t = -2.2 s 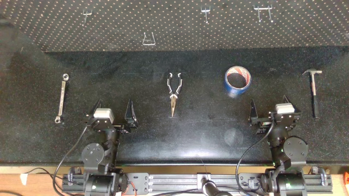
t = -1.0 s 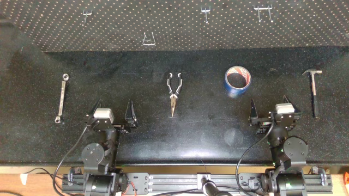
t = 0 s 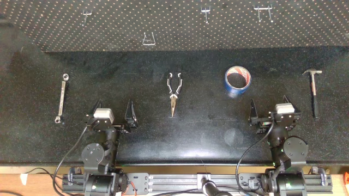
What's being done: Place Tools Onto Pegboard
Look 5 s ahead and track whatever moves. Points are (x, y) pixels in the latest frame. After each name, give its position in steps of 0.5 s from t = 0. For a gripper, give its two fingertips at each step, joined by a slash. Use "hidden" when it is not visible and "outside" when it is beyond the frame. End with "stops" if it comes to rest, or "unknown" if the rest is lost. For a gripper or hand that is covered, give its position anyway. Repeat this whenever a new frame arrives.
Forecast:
silver wrench: (62, 99) hidden (62, 99) (62, 99) (62, 99) (62, 99) (53, 92) (73, 67) (89, 52) (89, 50) (90, 48)
robot's left gripper: (103, 100)/(130, 100) (74, 95)/(105, 90) (38, 110)/(65, 106) (53, 96)/(76, 97) (52, 97)/(76, 97) (59, 99)/(71, 99) (48, 88)/(48, 88) (77, 66)/(78, 66) (91, 52)/(91, 52) stops

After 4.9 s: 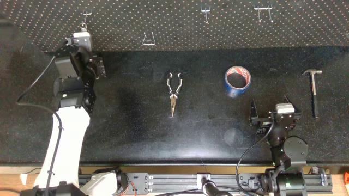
silver wrench: (90, 50) (92, 44) (94, 38) (95, 32) stops
robot's left gripper: (92, 53)/(92, 53) (93, 43)/(93, 43) (73, 36)/(103, 33) (130, 82)/(158, 79) (164, 89)/(188, 89) (160, 83)/(184, 84) (160, 82)/(185, 83) stops

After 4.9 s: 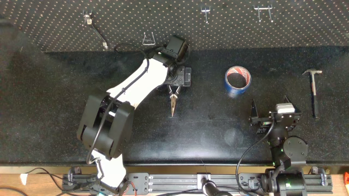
black and white needle-nose pliers: (174, 94) (174, 94) (174, 94) (174, 94) (174, 94) (173, 94) (168, 85) (154, 62) (141, 40) (135, 26) (142, 27)
robot's left gripper: (161, 81)/(186, 81) (164, 81)/(183, 81) (167, 82)/(184, 82) (168, 83)/(184, 82) (166, 84)/(181, 84) (167, 84)/(181, 84) (167, 83)/(181, 83) (145, 63)/(161, 62) (109, 33)/(124, 26) (127, 22)/(143, 17) (134, 19)/(150, 16)

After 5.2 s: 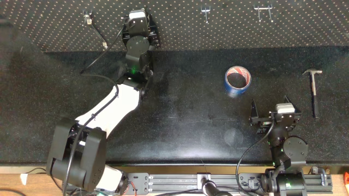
black and white needle-nose pliers: (145, 27) hidden hidden (147, 36) stops
blue tape roll: (237, 81) (237, 81) (237, 81) (237, 81) (237, 81) (237, 81) (237, 81) (237, 81) (232, 73) (220, 52) (208, 32)
robot's left gripper: (135, 19)/(150, 17) (134, 19)/(153, 17) (126, 38)/(156, 39) (96, 93)/(124, 91) (99, 100)/(127, 99) stops
robot's right gripper: (253, 97)/(283, 95) (253, 98)/(283, 95) (253, 97)/(283, 95) (253, 97)/(283, 95) (253, 97)/(283, 95) (253, 97)/(283, 95) (246, 84)/(272, 86) (209, 72)/(235, 70) (225, 76)/(226, 76) (201, 41)/(202, 41) (185, 24)/(186, 24)

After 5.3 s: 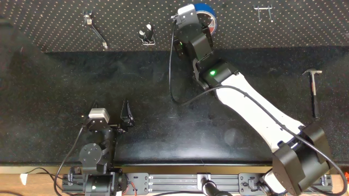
black-handled claw hammer: (314, 93) (314, 93) (314, 93) (314, 93) (314, 93) (314, 93) (314, 93) (314, 93) (314, 93) (315, 93) (309, 83)
robot's right gripper: (186, 21)/(187, 21) (187, 20)/(188, 20) (186, 20)/(188, 20) (185, 22)/(188, 21) (179, 24)/(192, 20) (180, 32)/(193, 27) (236, 80)/(265, 75) (308, 102)/(337, 107) (300, 101)/(326, 102) (302, 101)/(322, 101) (331, 87)/(332, 87)

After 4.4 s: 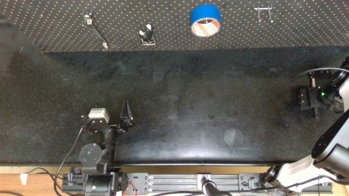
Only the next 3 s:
black-handled claw hammer: (315, 93) (315, 91) (284, 50) (263, 27) (261, 26) stops
robot's right gripper: (299, 101)/(326, 101) (317, 97)/(318, 97) (281, 40)/(282, 39) (260, 40)/(262, 40) (255, 43)/(264, 42) (248, 72)/(275, 73) (254, 95)/(281, 94)

